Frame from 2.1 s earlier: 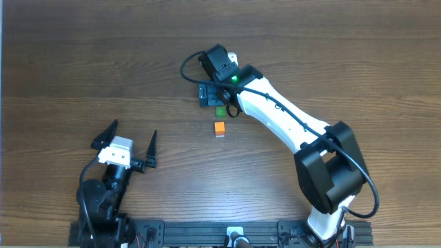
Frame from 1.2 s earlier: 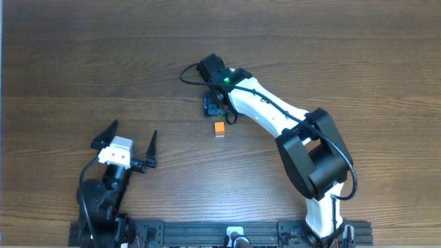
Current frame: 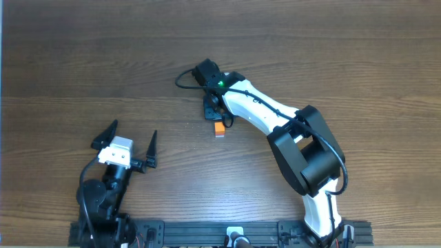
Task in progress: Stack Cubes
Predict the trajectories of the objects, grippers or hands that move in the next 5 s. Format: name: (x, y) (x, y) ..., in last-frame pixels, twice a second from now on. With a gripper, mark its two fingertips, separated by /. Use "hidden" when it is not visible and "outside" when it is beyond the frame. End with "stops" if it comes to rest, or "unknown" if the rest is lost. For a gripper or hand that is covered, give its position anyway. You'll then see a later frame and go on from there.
robot's right gripper: (219, 113)/(224, 112) (218, 112)/(223, 112) (217, 108)/(222, 108) (215, 101)/(221, 100) (218, 104)/(224, 103) (214, 120)/(220, 119) (215, 124)/(221, 123) stops

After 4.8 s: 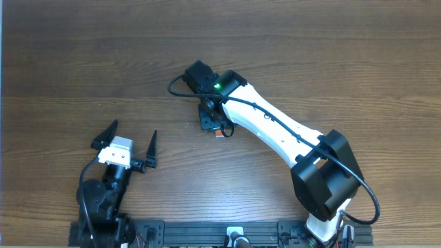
robot's right gripper: (217, 123)/(222, 122) (217, 123)/(222, 122) (214, 124)/(226, 122) (204, 123)/(236, 119) (200, 90)/(234, 86) (209, 90)/(239, 87) (210, 89)/(234, 86) (210, 90)/(232, 87) (210, 96)/(230, 93) (216, 95)/(225, 94) (219, 96)/(223, 95)

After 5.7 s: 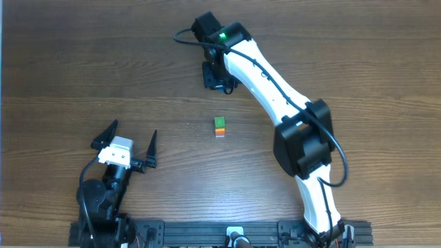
robot's right gripper: (219, 85)/(224, 85) (214, 100)/(220, 99) (217, 112)/(223, 111) (216, 117)/(222, 116) (216, 120)/(222, 119) (216, 119)/(221, 118) (215, 119)/(221, 118) (215, 119)/(221, 118) (216, 120)/(221, 119) (214, 121)/(224, 119) (202, 122)/(235, 117)

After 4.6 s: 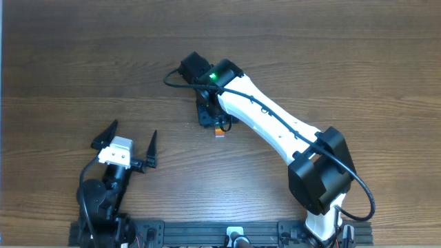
robot's right gripper: (212, 121)/(226, 119) (202, 121)/(234, 115) (222, 87)/(255, 85) (294, 33)/(332, 35) (327, 22)/(377, 24) (338, 67)/(387, 71) (325, 96)/(367, 100) (326, 109)/(368, 114) (324, 120)/(365, 125) (320, 126)/(360, 131) (316, 122)/(354, 127)

